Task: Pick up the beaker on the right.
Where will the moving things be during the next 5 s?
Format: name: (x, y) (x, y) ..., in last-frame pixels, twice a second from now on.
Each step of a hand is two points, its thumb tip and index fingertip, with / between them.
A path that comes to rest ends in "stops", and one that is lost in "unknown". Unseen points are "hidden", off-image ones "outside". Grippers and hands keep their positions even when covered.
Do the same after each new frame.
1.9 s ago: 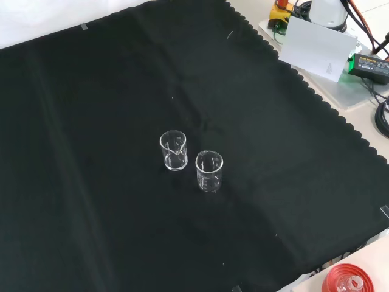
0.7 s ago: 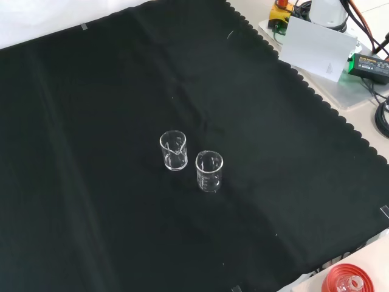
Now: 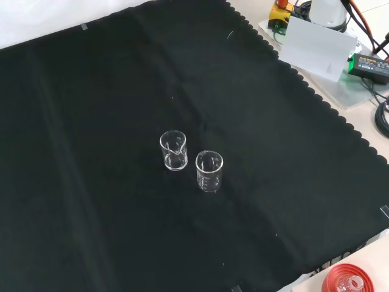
white robot hand: outside (165, 13)/(126, 4) (162, 33)/(119, 21) (159, 53)/(114, 42) (163, 85)/(119, 82) (168, 99)/(126, 101) (172, 108)/(132, 114) (177, 115)/(138, 123) (184, 118)/(142, 128) (188, 122)/(146, 131) (191, 127)/(148, 137)

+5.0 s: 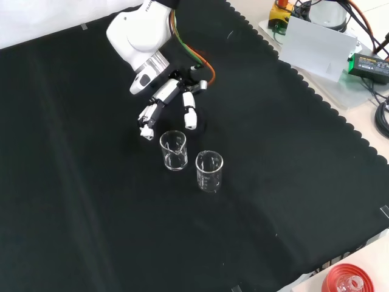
white robot hand: (191, 127)/(148, 137) (193, 132)/(150, 142) (192, 134)/(150, 144) (192, 137)/(150, 147) (192, 140)/(151, 150) (192, 142)/(152, 153) (192, 144)/(151, 154) (192, 145)/(151, 154) (194, 146)/(153, 155) (193, 148)/(154, 157) (193, 148)/(157, 158)

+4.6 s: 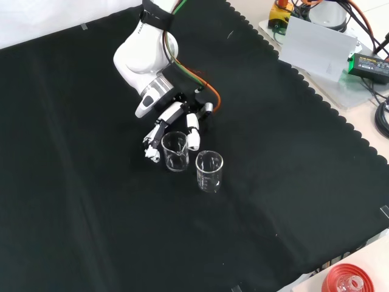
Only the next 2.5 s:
clear glass beaker: (176, 151) (176, 150) (177, 149) (177, 146) (172, 135) (167, 124)
white robot hand: (193, 148)/(154, 158) (193, 148)/(157, 158) (193, 148)/(161, 158) (192, 146)/(162, 156) (188, 136)/(157, 144) (184, 126)/(152, 131)

